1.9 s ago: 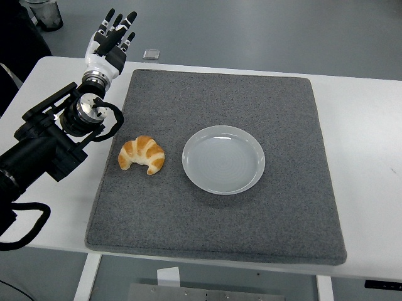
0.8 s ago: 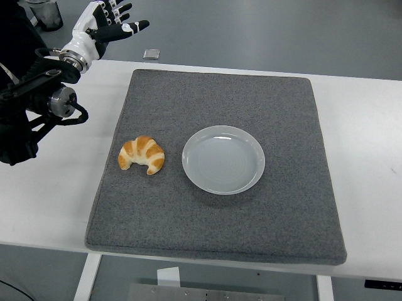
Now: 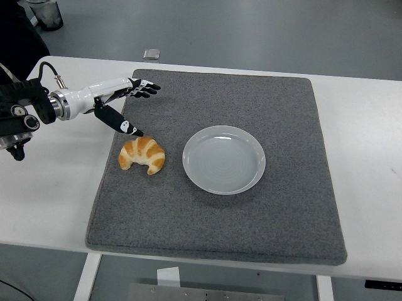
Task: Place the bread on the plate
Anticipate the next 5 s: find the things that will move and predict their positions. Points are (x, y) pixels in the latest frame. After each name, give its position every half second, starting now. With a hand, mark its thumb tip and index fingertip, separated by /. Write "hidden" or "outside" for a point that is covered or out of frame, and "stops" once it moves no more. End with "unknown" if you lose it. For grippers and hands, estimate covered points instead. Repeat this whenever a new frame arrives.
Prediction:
croissant: (142, 154) (142, 154) (142, 154) (142, 154) (142, 154) (143, 154) (142, 150) (139, 141) (140, 140) (154, 92) (174, 29)
black and white robot hand: (142, 134)/(160, 88) (141, 151)/(164, 107) (144, 164)/(168, 123) (147, 169)/(170, 130) (145, 173)/(170, 134) (147, 169)/(169, 143) (148, 162)/(165, 145) (145, 152)/(160, 137) (145, 151)/(162, 136) (160, 104)/(178, 89) (179, 43)/(202, 24)

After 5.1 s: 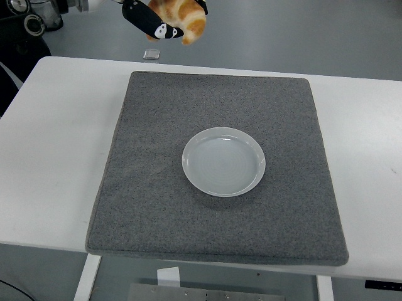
croissant: (178, 18) (230, 46) (239, 108) (226, 146) (219, 163) (216, 166) (216, 165) (220, 161) stops
black and white robot hand: (183, 33)/(207, 13) (232, 62)/(262, 46) (240, 121)/(268, 112) (226, 156)/(251, 150) (220, 173)/(242, 166) (217, 176)/(239, 169) (217, 174)/(239, 168) (217, 174)/(251, 155) (217, 173)/(259, 144) (223, 156)/(263, 117) (233, 113)/(255, 62)

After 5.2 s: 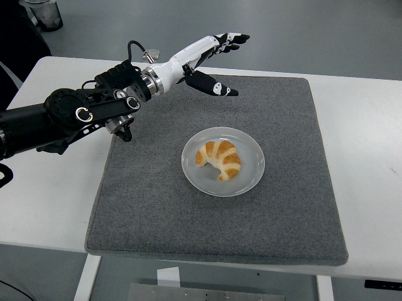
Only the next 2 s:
black and white robot hand: (237, 93)/(249, 37) (208, 41)/(192, 0) (166, 23)/(139, 4) (146, 22)/(118, 10) (144, 21)/(116, 12)

